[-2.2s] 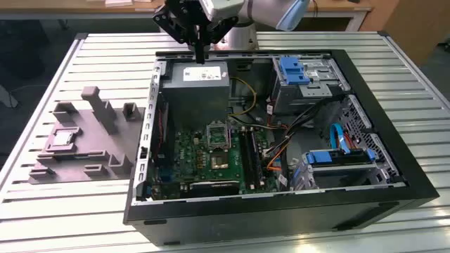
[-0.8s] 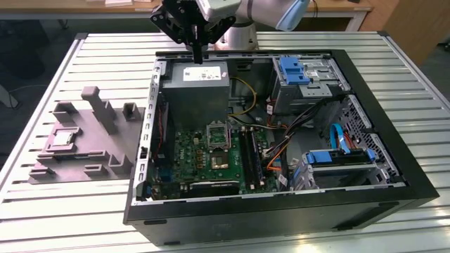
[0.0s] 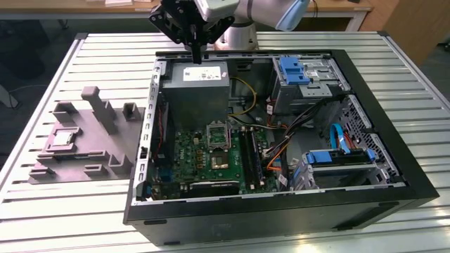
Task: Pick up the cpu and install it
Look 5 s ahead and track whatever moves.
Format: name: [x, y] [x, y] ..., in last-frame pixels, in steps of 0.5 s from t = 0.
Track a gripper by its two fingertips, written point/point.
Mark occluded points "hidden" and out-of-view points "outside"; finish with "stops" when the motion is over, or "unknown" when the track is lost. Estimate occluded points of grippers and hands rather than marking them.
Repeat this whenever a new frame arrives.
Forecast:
gripper: [199, 63]/[198, 63] [196, 63]/[196, 63] [196, 63]/[195, 63] [195, 63]/[195, 63] [194, 63]/[194, 63] [192, 63]/[192, 63] [192, 63]/[191, 63] stops

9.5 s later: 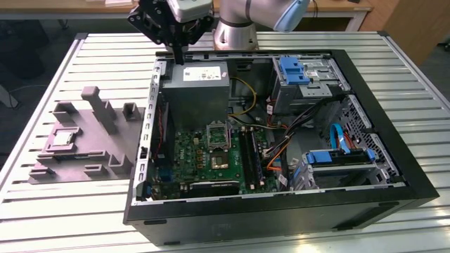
gripper: [182, 64]/[181, 64] [181, 64]/[180, 64] [180, 64]/[179, 64] [179, 64]/[179, 64] [178, 64]/[178, 64] [177, 64]/[177, 64] [176, 64]/[176, 64] [175, 64]/[175, 64] [171, 64]/[170, 64] [169, 65]/[168, 65] [165, 65]/[165, 65]

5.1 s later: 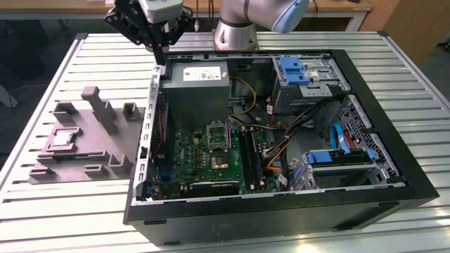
gripper: [164, 65]/[163, 65] [163, 65]/[163, 65] [161, 65]/[161, 65] [160, 65]/[160, 65] [159, 65]/[159, 65] [157, 65]/[157, 65] stops

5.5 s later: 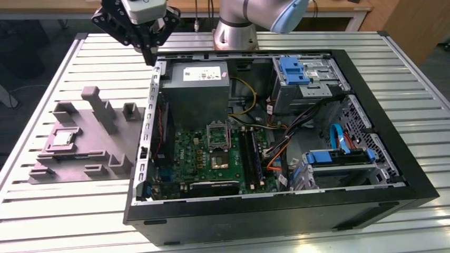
gripper: [153, 66]/[153, 66] [151, 66]/[151, 66] [151, 66]/[150, 66] [150, 66]/[150, 66] [149, 66]/[149, 66] [148, 66]/[148, 66] [147, 66]/[147, 66] [146, 66]/[145, 66] stops

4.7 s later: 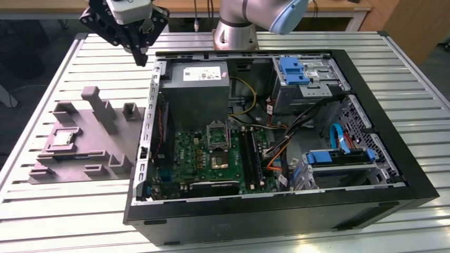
gripper: [144, 66]/[143, 66] [143, 66]/[143, 66] [141, 66]/[141, 66] [140, 66]/[140, 66] [139, 66]/[138, 66] [138, 66]/[137, 66] [137, 66]/[136, 67] stops

